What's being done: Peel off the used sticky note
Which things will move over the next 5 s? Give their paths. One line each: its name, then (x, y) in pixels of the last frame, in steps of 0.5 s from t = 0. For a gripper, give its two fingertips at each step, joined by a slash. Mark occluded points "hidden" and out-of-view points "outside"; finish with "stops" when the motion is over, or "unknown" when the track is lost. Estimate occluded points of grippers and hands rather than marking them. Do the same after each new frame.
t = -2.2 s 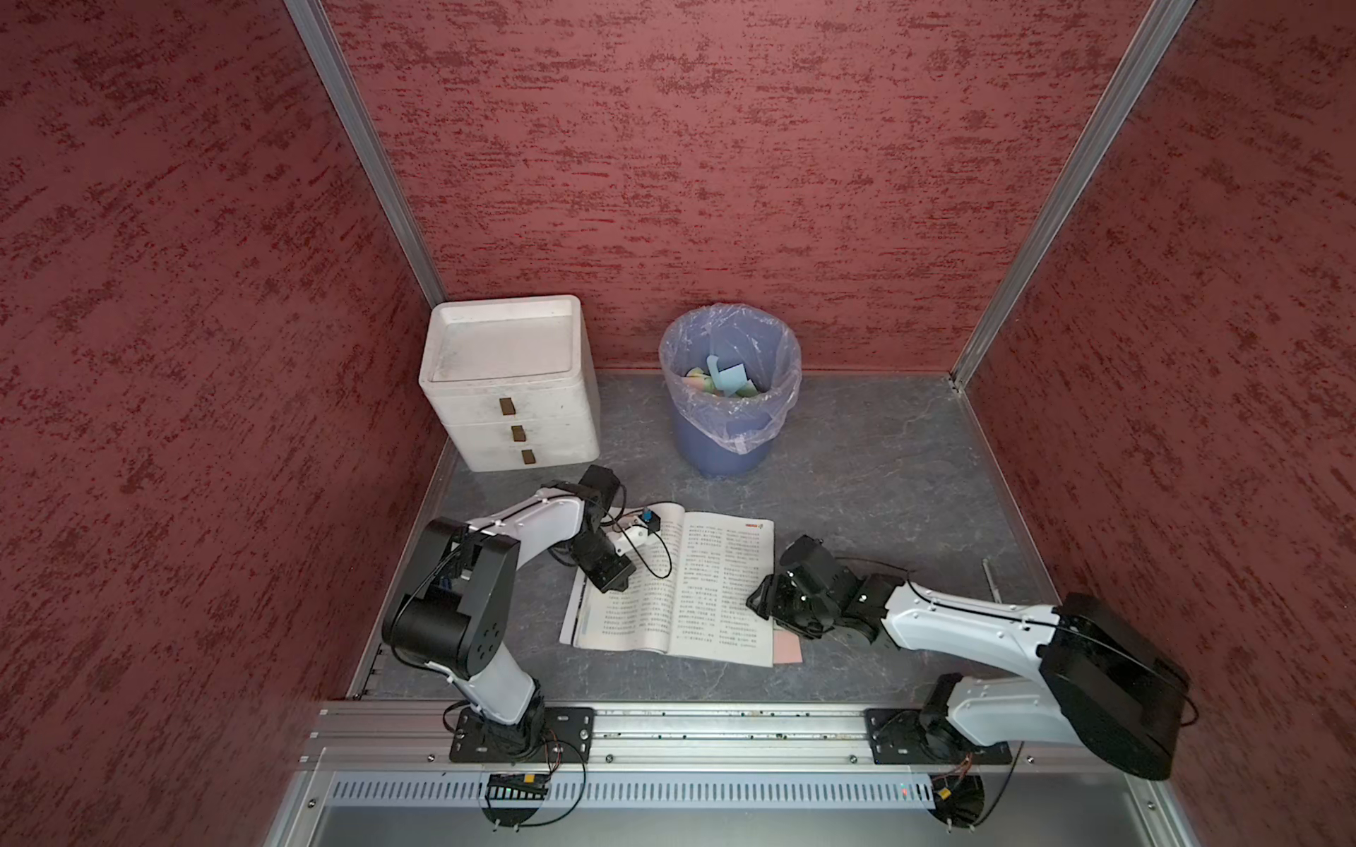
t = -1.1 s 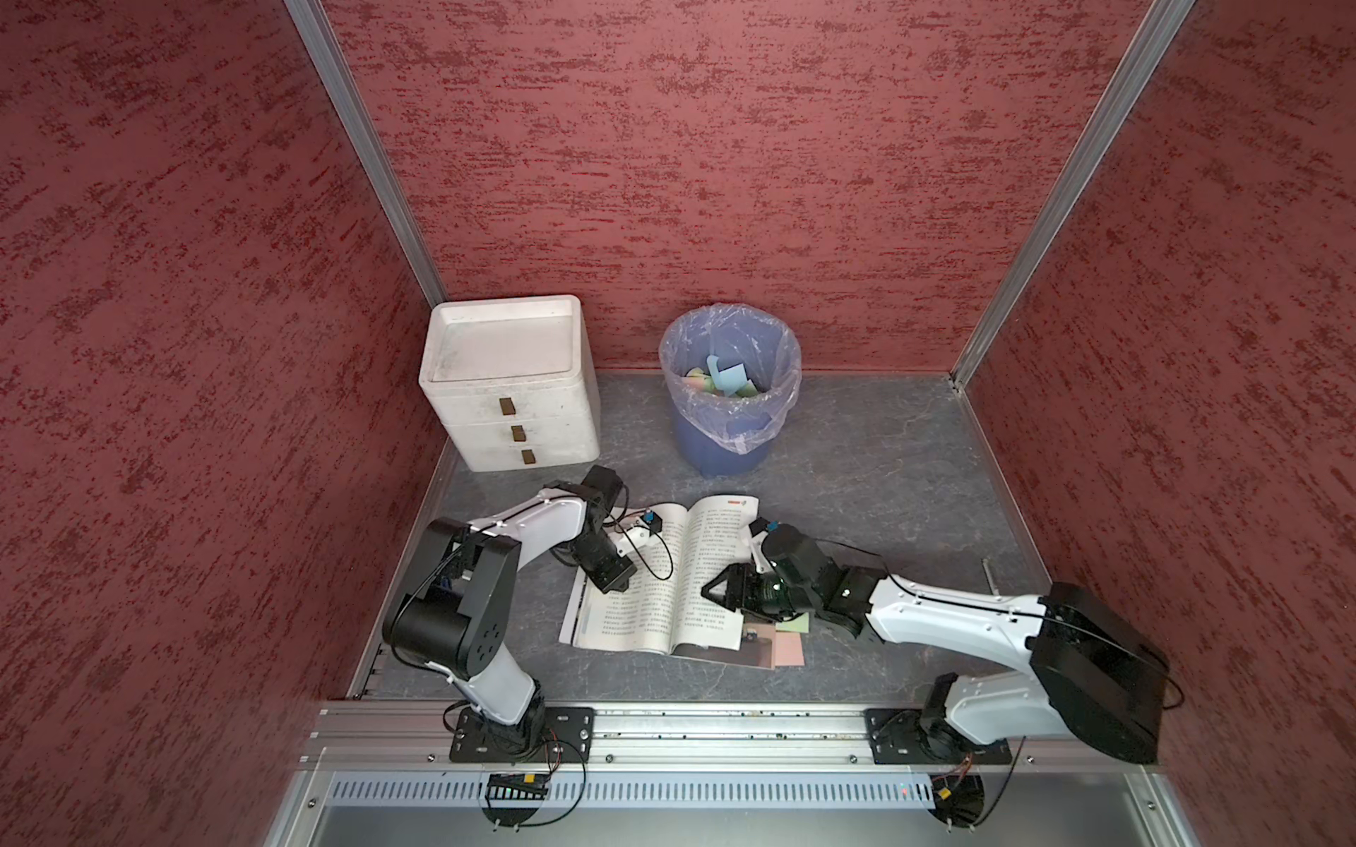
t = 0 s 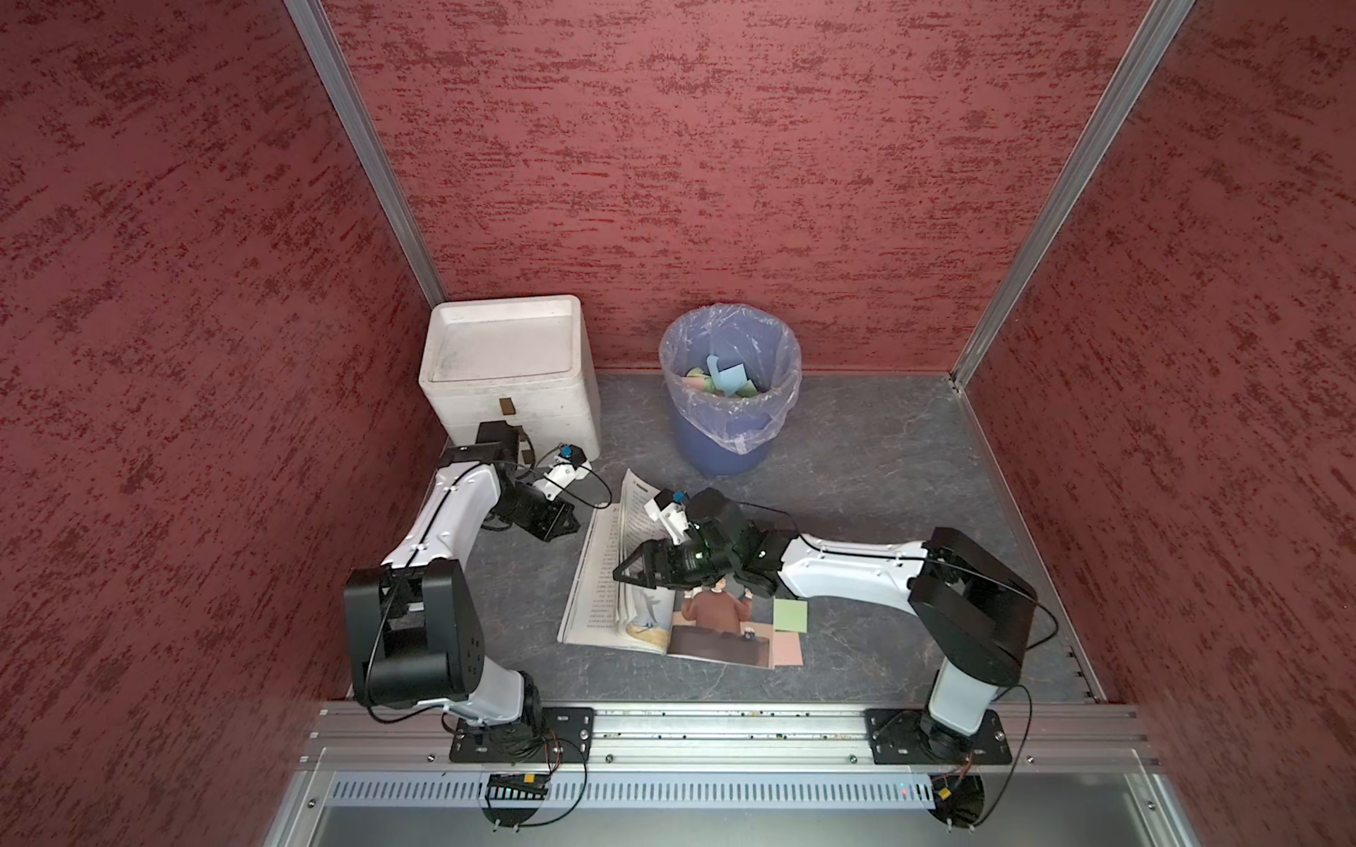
robot's left gripper: (576, 529)/(576, 529) (608, 520)/(609, 520) (614, 558)/(615, 559) (598, 584)/(599, 584) (600, 584)/(600, 584) (600, 584)/(601, 584) (595, 577)/(596, 577) (556, 533)/(557, 533) (634, 542)/(635, 543) (707, 569)/(710, 574) (740, 565)/(741, 569)
robot's right gripper: (614, 575)/(639, 577) (606, 583)/(632, 585) (721, 586)/(749, 594) (761, 609)/(793, 622) (737, 603)/(769, 616) (725, 596)/(753, 609) (654, 562)/(680, 567) (607, 577)/(637, 578) (721, 572)/(759, 575) (794, 613)/(824, 627) (781, 599)/(803, 614)

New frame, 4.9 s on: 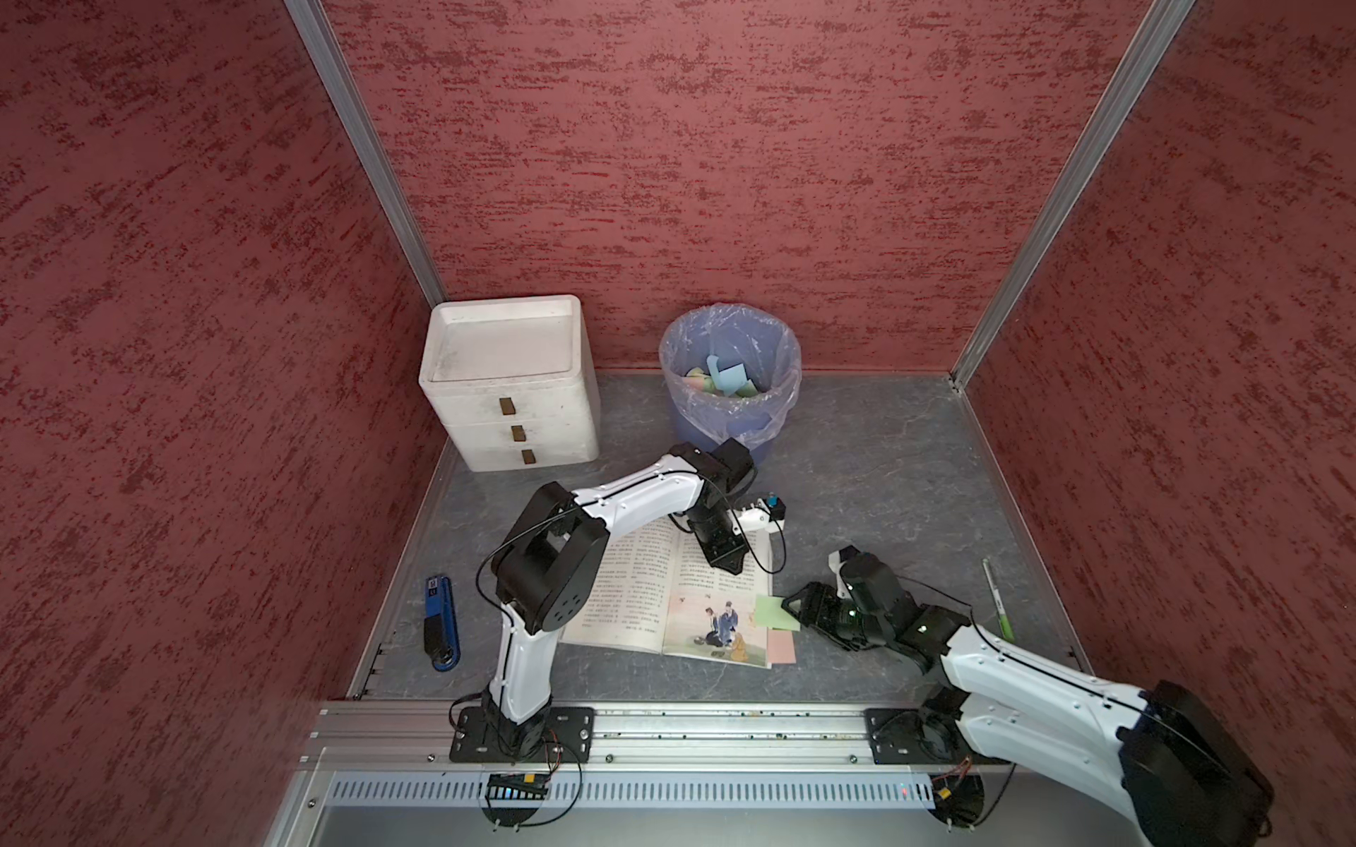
green sticky note: (778, 614) (775, 614) (775, 612) (773, 608) (770, 605) (767, 601) (792, 570) (786, 445) (739, 371) hidden hidden
robot's left gripper: (736, 569)/(737, 572) (747, 567)/(749, 570) (758, 569)/(759, 571) (757, 572)/(758, 573) (756, 572)/(756, 572) (754, 568)/(754, 569) (716, 517)/(720, 522) (597, 555)/(602, 558) (593, 582)/(596, 584) stops
robot's right gripper: (783, 605)/(807, 620) (769, 598)/(782, 607) (777, 599)/(784, 603) (785, 602)/(786, 603) (776, 603)/(777, 603) (771, 597)/(772, 597) (800, 563)/(801, 562) (794, 437)/(795, 437) (748, 337)/(750, 337) (729, 346)/(732, 346) (724, 336)/(747, 336)

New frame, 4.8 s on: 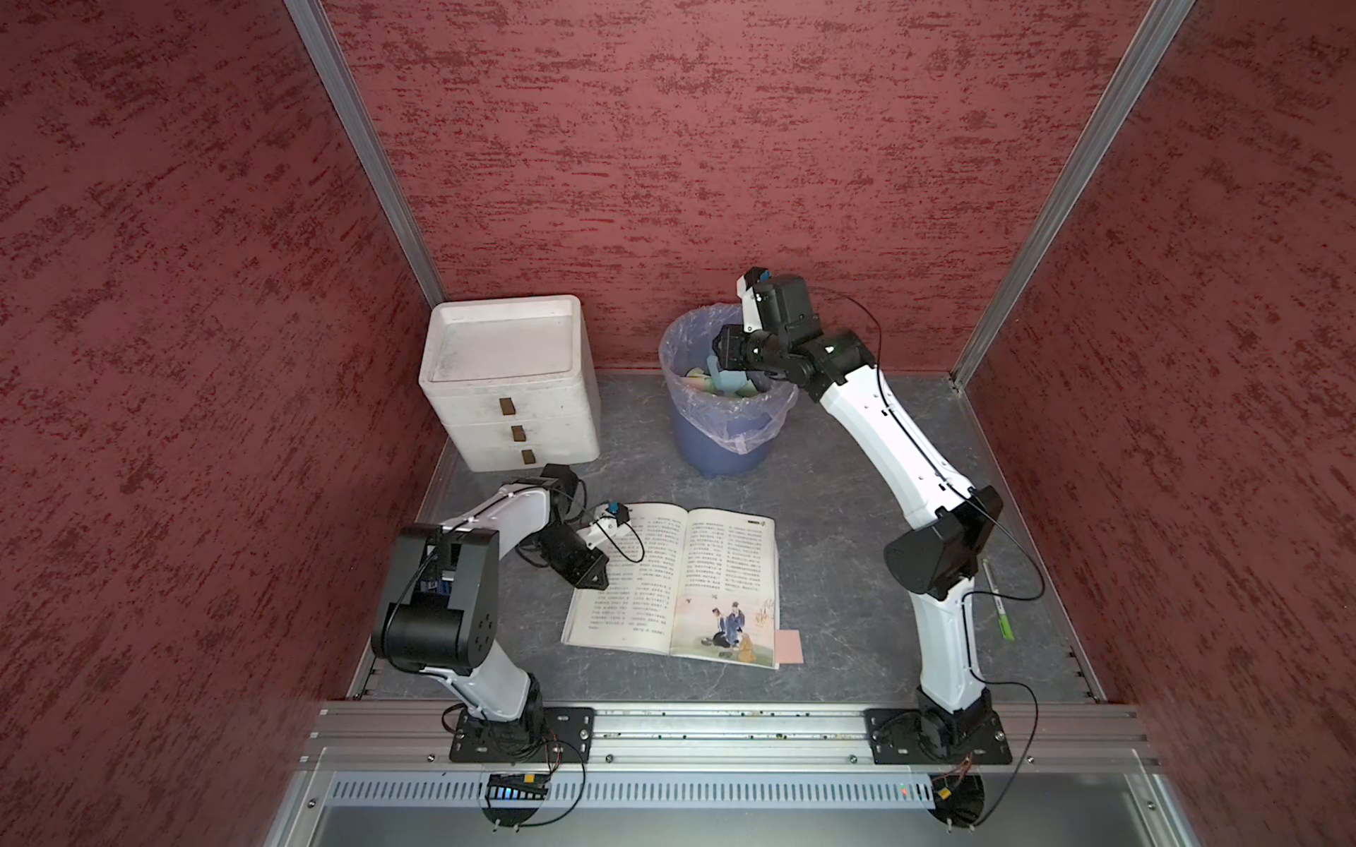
robot's right gripper: (721, 341)/(742, 341) (734, 372)/(789, 368) (810, 459)/(863, 463) (787, 580)/(833, 595) (753, 589)/(797, 608) (723, 558)/(760, 578) (760, 564)/(801, 586) (772, 625)/(813, 646) (761, 629)/(801, 649) (742, 618)/(781, 635) (727, 612)/(763, 627)

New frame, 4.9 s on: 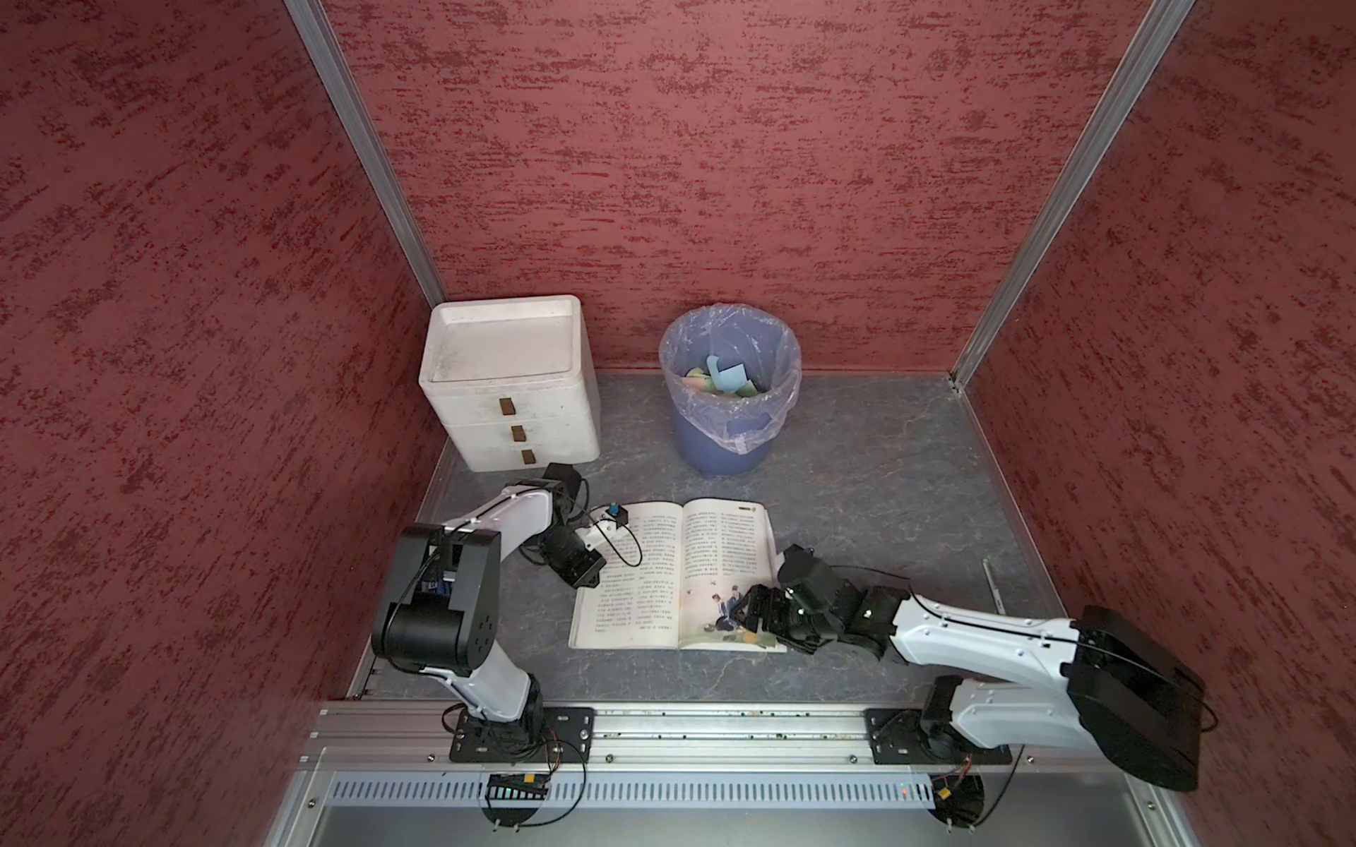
robot's left gripper: (595, 584)/(596, 585) (595, 584)/(596, 585) (588, 578)/(589, 578) (563, 564)/(564, 564) (566, 558)/(567, 558) (653, 554)/(654, 555) (690, 560)/(690, 561) (698, 564)/(698, 564) (707, 563)/(707, 564) (717, 561)/(717, 562) (727, 565)/(728, 566)
robot's right gripper: (732, 614)/(769, 630) (714, 596)/(749, 608) (675, 576)/(711, 580) (616, 585)/(658, 580) (632, 592)/(675, 585) (778, 590)/(818, 605) (776, 611)/(811, 632) (761, 603)/(788, 624) (767, 601)/(790, 619) (767, 608)/(785, 620) (773, 611)/(783, 615)

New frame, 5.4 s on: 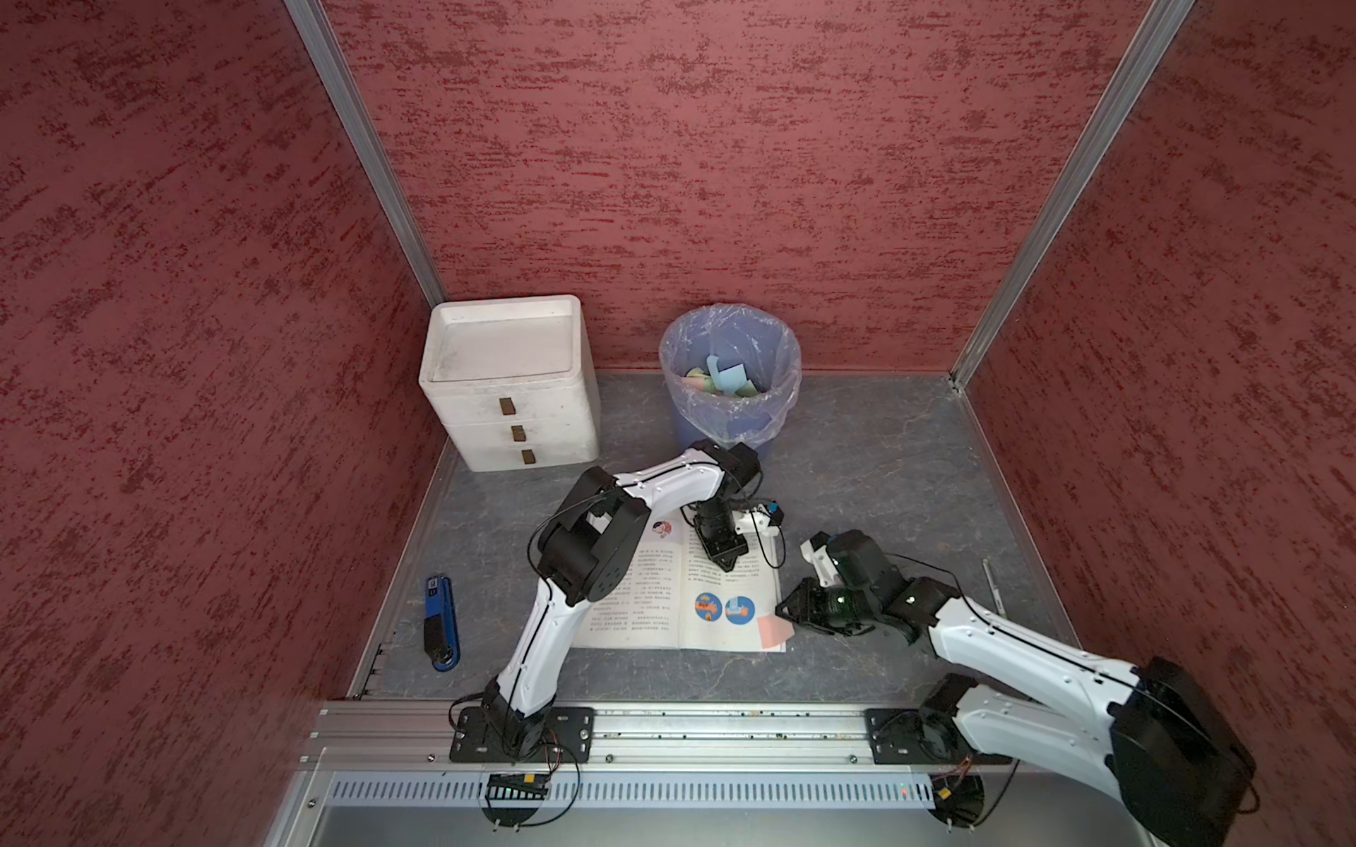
pink sticky note: (775, 629) (775, 629) (774, 626) (773, 623) (762, 602) (750, 582) (750, 454) (714, 378) (716, 358) hidden hidden
robot's left gripper: (728, 569)/(729, 570) (741, 567)/(741, 568) (750, 569)/(750, 570) (749, 568)/(749, 569) (747, 568)/(748, 569) (741, 561)/(741, 562) (682, 527)/(691, 539) (585, 559)/(595, 566) (582, 567)/(590, 572) (593, 566)/(599, 570) (604, 565)/(609, 569)
robot's right gripper: (775, 612)/(783, 615) (780, 613)/(781, 613) (778, 615)/(780, 615) (771, 623)/(773, 623) (761, 637)/(762, 636) (755, 590)/(756, 589) (760, 429)/(762, 429) (724, 347)/(725, 348) (715, 332)/(750, 337) (725, 353)/(780, 346) (781, 528)/(828, 544)

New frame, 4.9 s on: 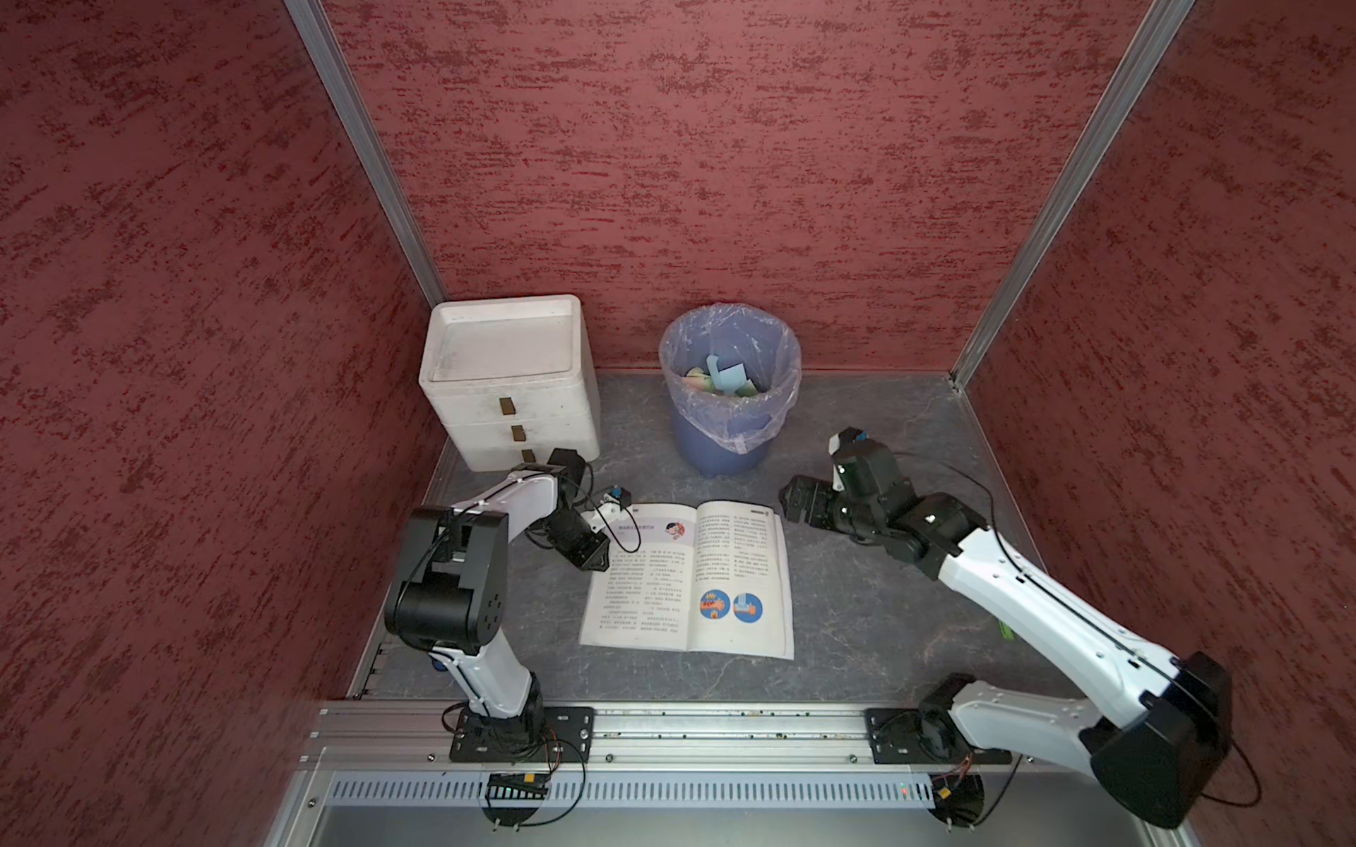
illustrated textbook: (686, 580) (701, 584) (689, 584) (676, 583) (663, 582) (663, 582) (658, 577) (752, 585) (871, 597) (807, 609) (744, 620)
robot's left gripper: (600, 565)/(605, 569) (612, 567)/(616, 571) (612, 568)/(616, 571) (618, 570)/(620, 573) (583, 546)/(586, 548) (611, 578)/(613, 579) (607, 580)/(608, 581) (609, 573)/(610, 575) (606, 551)/(608, 553) stops
robot's right gripper: (781, 494)/(830, 505) (775, 559)/(815, 585) (752, 558)/(785, 587) (687, 531)/(714, 552) (665, 541)/(697, 559) (694, 563)/(726, 583) (674, 556)/(691, 573) (712, 555)/(715, 556) (874, 562)/(878, 562) (749, 586)/(753, 586) (664, 571)/(713, 575)

